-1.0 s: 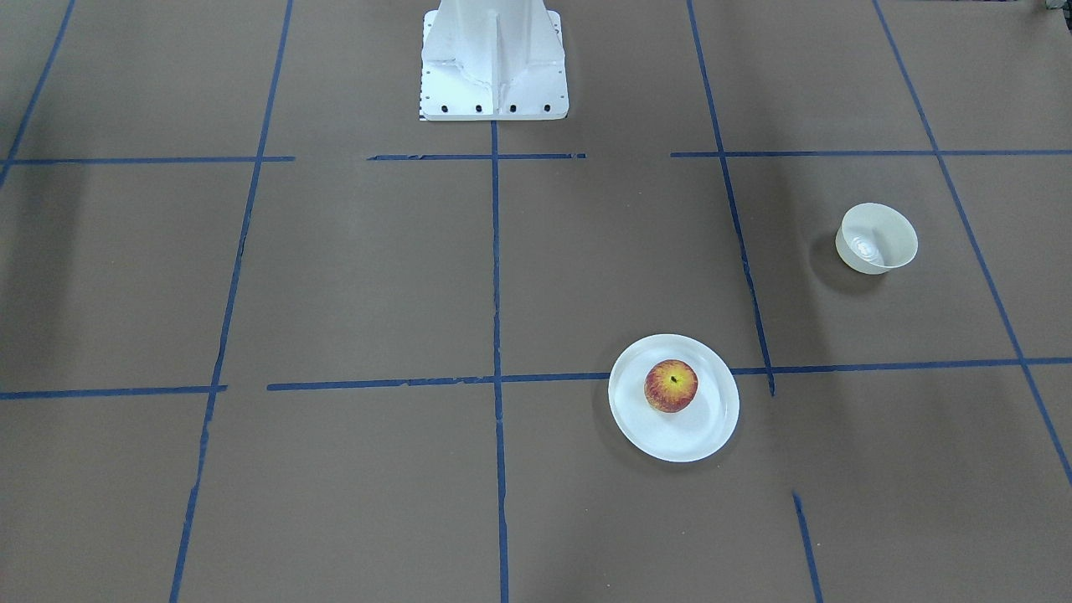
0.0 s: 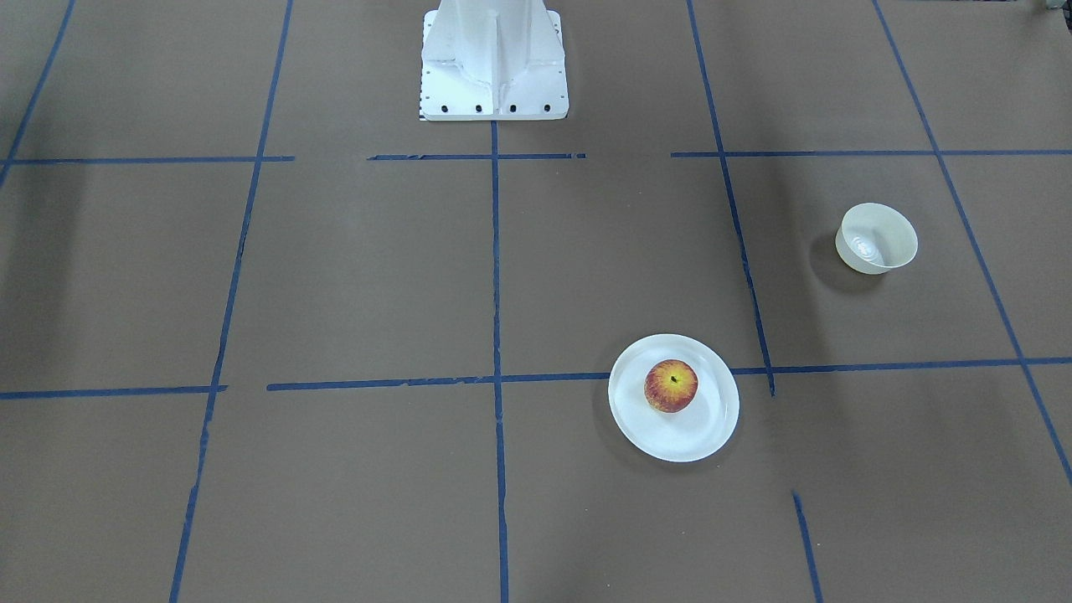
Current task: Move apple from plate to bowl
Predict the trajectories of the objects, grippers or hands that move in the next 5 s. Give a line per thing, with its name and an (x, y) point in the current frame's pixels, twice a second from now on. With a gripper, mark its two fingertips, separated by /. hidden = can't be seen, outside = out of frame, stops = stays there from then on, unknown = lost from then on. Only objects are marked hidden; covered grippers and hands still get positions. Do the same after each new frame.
red-yellow apple: (672, 385) (672, 385) (672, 385) (672, 385) (672, 385) (672, 385) (685, 379) (732, 356) (792, 303) (874, 239) (915, 215)
robot's left gripper: outside outside/(1030, 248) (848, 281)/(793, 286) (751, 332)/(694, 347) (711, 375)/(655, 393) (696, 383)/(641, 401) (698, 381)/(646, 398) (730, 376)/(685, 391) (848, 268)/(803, 273) (920, 223)/(881, 223) (924, 229)/(887, 230)

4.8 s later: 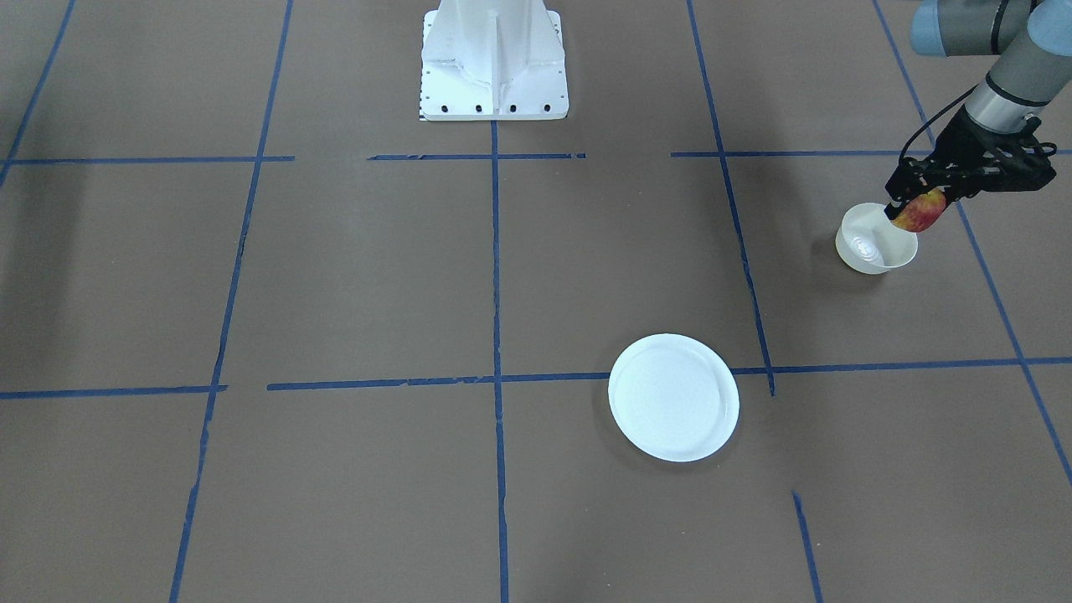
red-yellow apple: (920, 208) (911, 223) (903, 232) (890, 239) (879, 245) stops
robot's left gripper: (928, 220)/(890, 220) (918, 237)/(882, 237) (913, 241)/(876, 243) (920, 238)/(872, 240) (950, 219)/(903, 216) outside/(1066, 185) outside outside outside outside outside

